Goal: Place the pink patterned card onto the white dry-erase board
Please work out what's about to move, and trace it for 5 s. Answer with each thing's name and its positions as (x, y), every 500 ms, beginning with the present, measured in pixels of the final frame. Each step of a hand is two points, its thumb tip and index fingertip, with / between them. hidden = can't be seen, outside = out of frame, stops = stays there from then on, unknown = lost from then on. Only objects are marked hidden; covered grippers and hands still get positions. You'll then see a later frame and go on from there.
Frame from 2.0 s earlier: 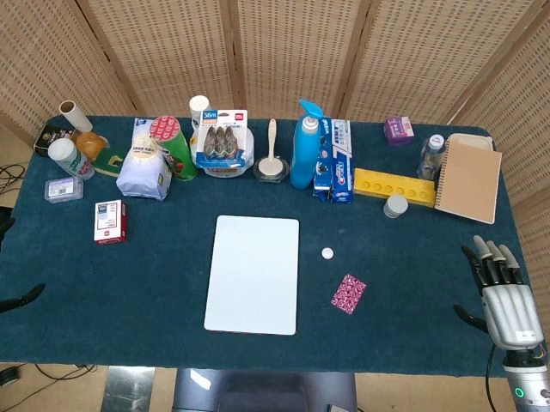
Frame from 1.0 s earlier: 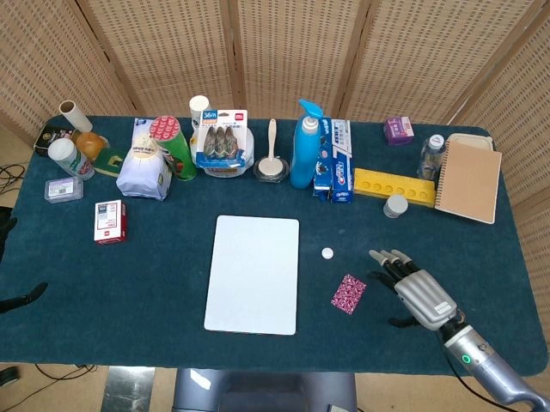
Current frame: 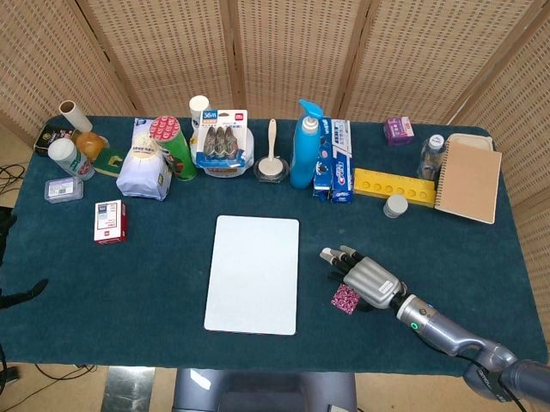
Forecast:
pink patterned card: (348, 294) (348, 294) (348, 294) (348, 294) (347, 294) (346, 294) (346, 294) (339, 294) (296, 279) (261, 285) (250, 275)
right robot hand: (357, 307)/(329, 276) (351, 305)/(324, 276) (357, 301)/(331, 276) (359, 300)/(333, 277) (357, 300)/(332, 278) (356, 300)/(331, 280) (356, 301)/(331, 282) (349, 300)/(325, 280) (307, 286)/(281, 264) (272, 292)/(247, 270) (279, 278)/(250, 243)

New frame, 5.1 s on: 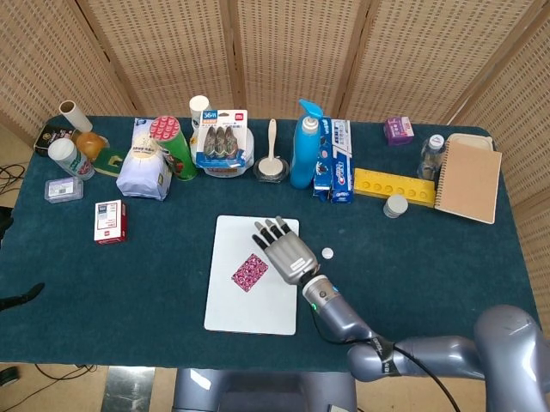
small white round magnet: (327, 253) hidden (327, 253) (327, 253) (327, 253) (328, 253) (323, 256) (297, 267) (265, 274) (254, 273) (250, 273)
left robot hand: (43, 284)/(12, 219) (44, 284)/(13, 220) (43, 283)/(12, 219) (45, 284)/(14, 220) (47, 284)/(17, 220) (48, 284)/(18, 220) (48, 284)/(19, 220) (48, 285)/(18, 221) (46, 288)/(16, 222) (47, 289)/(21, 222) (48, 289)/(23, 222)
right robot hand: (283, 275)/(253, 236) (327, 267)/(306, 232) (326, 262)/(312, 233) (330, 262)/(320, 236) (331, 261)/(324, 242) (331, 261)/(324, 244) (327, 263)/(321, 249) (302, 275)/(293, 260) (269, 283)/(261, 267) (257, 282)/(249, 266) (255, 282)/(245, 265)

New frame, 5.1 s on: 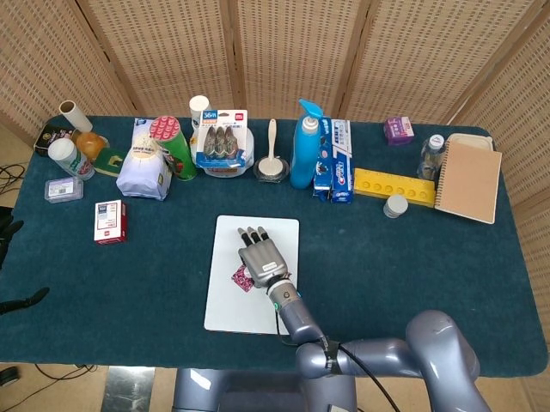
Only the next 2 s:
left robot hand: (48, 288)/(23, 221) (46, 288)/(19, 221) (44, 292)/(16, 226) (44, 297)/(14, 232) (46, 300)/(15, 235)
right robot hand: (254, 282)/(245, 265) (253, 291)/(231, 251) (298, 270)/(273, 218) (377, 261)/(371, 204) (419, 271)/(429, 214)

